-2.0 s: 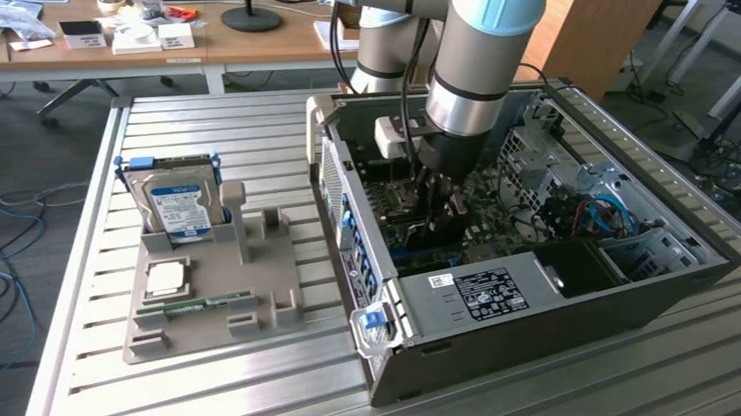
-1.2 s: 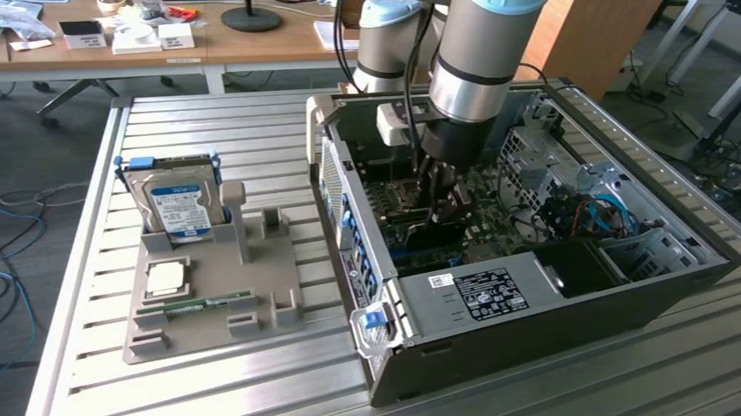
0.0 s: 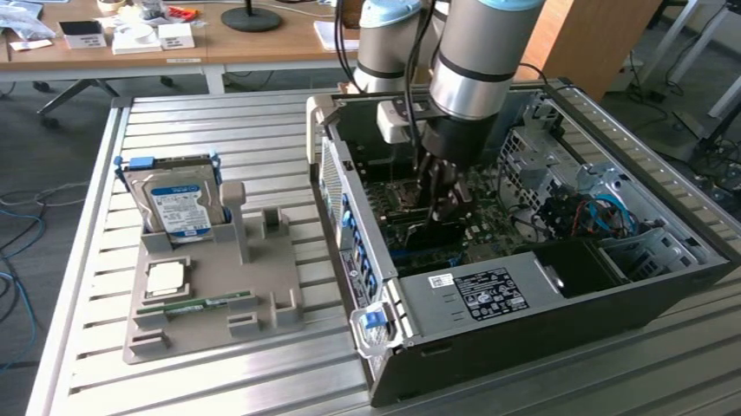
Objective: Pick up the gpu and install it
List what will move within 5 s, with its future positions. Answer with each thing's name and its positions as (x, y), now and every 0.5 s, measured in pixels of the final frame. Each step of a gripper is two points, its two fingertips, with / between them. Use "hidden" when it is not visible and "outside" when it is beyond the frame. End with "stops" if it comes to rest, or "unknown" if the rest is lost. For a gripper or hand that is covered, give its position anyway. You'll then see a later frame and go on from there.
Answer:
gripper: (423, 206)/(432, 226) (424, 203)/(433, 223) (425, 201)/(434, 221) (425, 200)/(434, 220) (425, 200)/(434, 220) (425, 200)/(434, 220) (425, 200)/(434, 220) (425, 200)/(434, 220) (426, 194)/(436, 214) stops

